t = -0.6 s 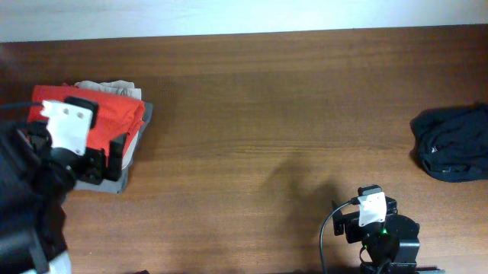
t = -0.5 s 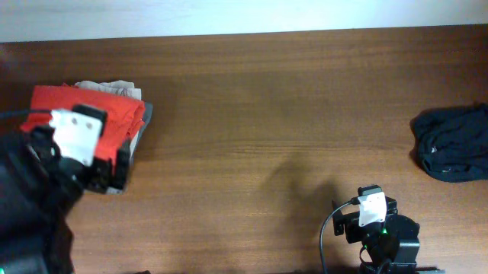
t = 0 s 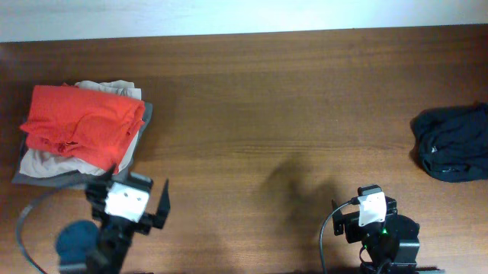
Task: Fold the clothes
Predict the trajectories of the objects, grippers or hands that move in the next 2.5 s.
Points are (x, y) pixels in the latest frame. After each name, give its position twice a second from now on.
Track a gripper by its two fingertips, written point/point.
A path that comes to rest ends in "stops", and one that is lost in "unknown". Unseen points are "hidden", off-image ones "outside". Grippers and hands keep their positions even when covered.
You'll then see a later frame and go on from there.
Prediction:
robot's left gripper: (119, 166)/(166, 182) (139, 184)/(180, 196) (145, 182)/(185, 194) stops

